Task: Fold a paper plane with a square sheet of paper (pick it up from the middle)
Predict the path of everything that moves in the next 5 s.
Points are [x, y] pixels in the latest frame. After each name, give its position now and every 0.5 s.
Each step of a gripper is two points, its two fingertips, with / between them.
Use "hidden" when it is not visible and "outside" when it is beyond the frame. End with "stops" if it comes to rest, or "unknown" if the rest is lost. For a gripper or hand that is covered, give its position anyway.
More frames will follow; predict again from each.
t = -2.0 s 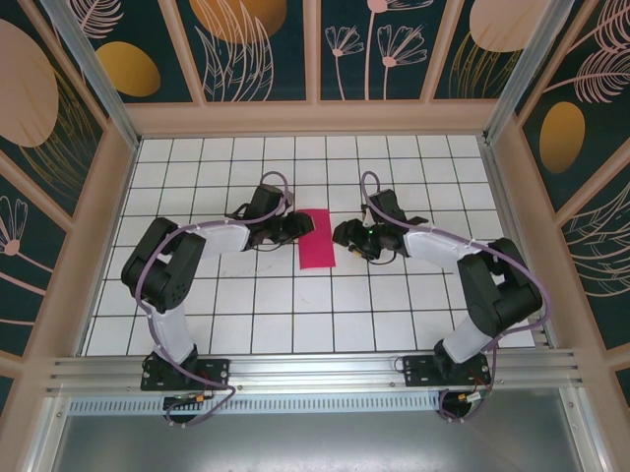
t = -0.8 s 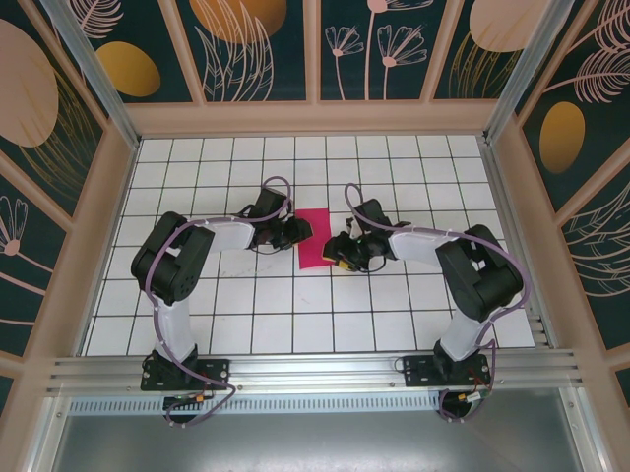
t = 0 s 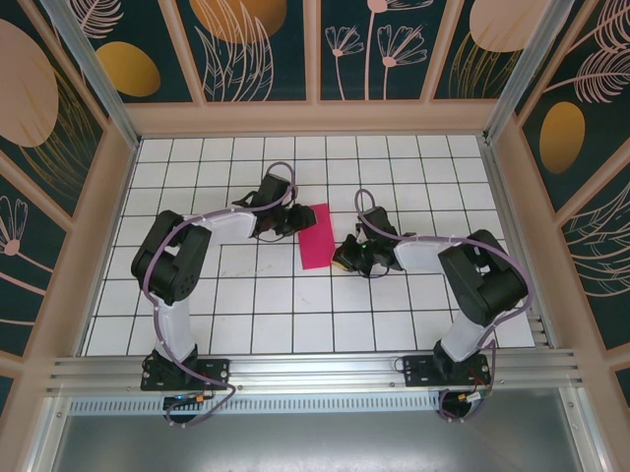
robot's left gripper: [305, 226]/[313, 222] [303, 232]/[311, 229] [303, 232]/[310, 229] [302, 232]/[309, 229] [302, 232]/[309, 229] [302, 232]/[309, 230] [302, 232]/[309, 230] [302, 232]/[308, 230] [301, 232]/[308, 230] [280, 222]/[287, 219] [279, 228]/[286, 224]
robot's right gripper: [334, 261]/[334, 261] [335, 261]/[335, 261] [322, 243]/[322, 243] [315, 243]/[315, 244] [313, 244]/[313, 244] [311, 243]/[311, 243] [311, 244]/[311, 244] [310, 245]/[310, 245] [310, 245]/[310, 245] [307, 243]/[311, 245] [305, 242]/[310, 245]

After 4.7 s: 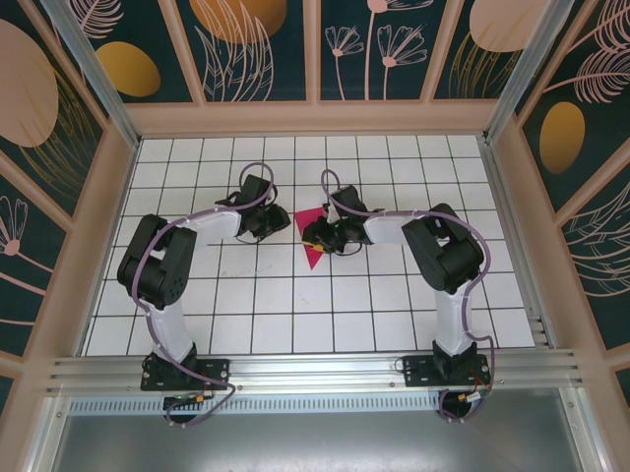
robot's left gripper: [278, 226]/[285, 222] [281, 229]/[288, 225] [291, 230]/[293, 229] [303, 234]/[304, 234] [304, 238]/[305, 237] [303, 234]/[304, 234] [306, 235]/[306, 235] [304, 240]/[304, 239] stops

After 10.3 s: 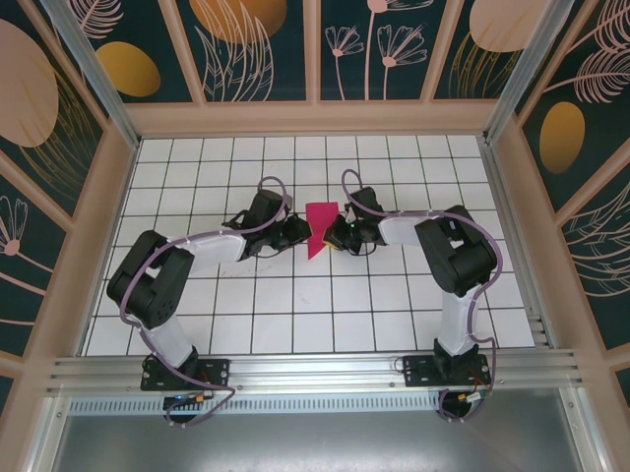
robot's left gripper: [308, 234]/[311, 232] [316, 249]/[318, 248] [312, 251]/[315, 250] [311, 252]/[312, 251] [311, 251]/[312, 251] [310, 251]/[311, 251] [310, 251]/[310, 251] [310, 251]/[310, 251] [311, 245]/[314, 244] [318, 244]/[319, 243] [316, 248]/[317, 248]
robot's right gripper: [326, 241]/[326, 241] [326, 241]/[326, 241] [326, 241]/[326, 241] [325, 240]/[326, 240] [322, 240]/[322, 240] [320, 243]/[320, 243] [338, 221]/[338, 221] [325, 235]/[325, 235] stops

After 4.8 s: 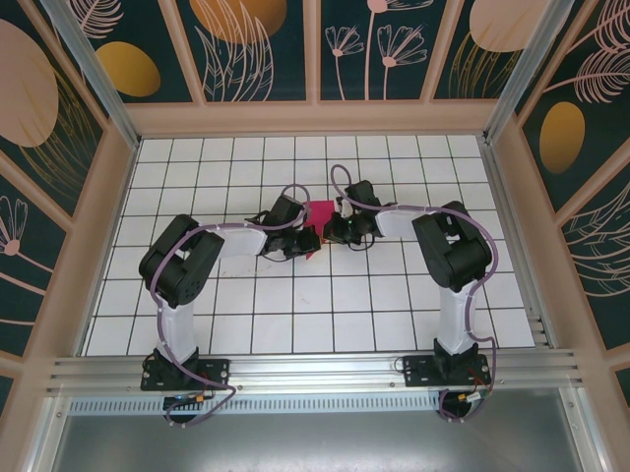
robot's left gripper: [318, 247]/[318, 247] [311, 255]/[311, 255] [303, 262]/[304, 262] [309, 253]/[310, 253] [309, 260]/[310, 260] [309, 259]/[309, 259] [308, 259]/[309, 259] [308, 259]/[309, 259] [313, 240]/[314, 239] [308, 240]/[309, 240] [308, 239]/[308, 239]
robot's right gripper: [324, 237]/[325, 237] [324, 237]/[324, 237] [324, 238]/[324, 238] [326, 243]/[326, 243] [326, 242]/[326, 243] [315, 244]/[316, 244] [320, 246]/[320, 246] [341, 231]/[342, 231] [344, 223]/[350, 227] [335, 235]/[343, 240] [334, 233]/[341, 238]

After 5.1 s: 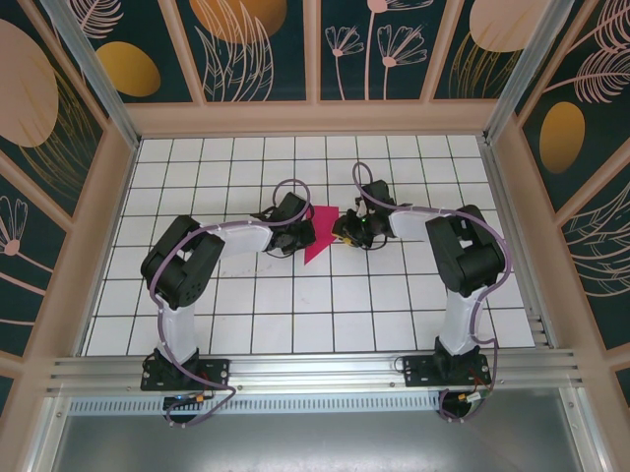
red folded paper: [321, 230] [321, 230] [321, 230] [324, 227] [329, 225] [332, 227] [332, 229] [330, 230] [329, 232] [329, 236] [329, 240]
robot's left gripper: [308, 239]/[308, 239] [308, 239]/[309, 239] [308, 240]/[309, 239] [304, 239]/[312, 236] [301, 225]/[316, 225] [300, 228]/[316, 234] [309, 234]/[322, 244] [314, 240]/[321, 246] [317, 236]/[322, 241] stops
robot's right gripper: [334, 233]/[340, 238] [334, 233]/[339, 236] [329, 230]/[333, 233] [331, 235]/[332, 236] [333, 221]/[334, 222] [333, 218]/[333, 218] [334, 227]/[334, 227] [333, 227]/[333, 228] [334, 230]/[334, 230] [332, 231]/[332, 231] [331, 219]/[342, 233]

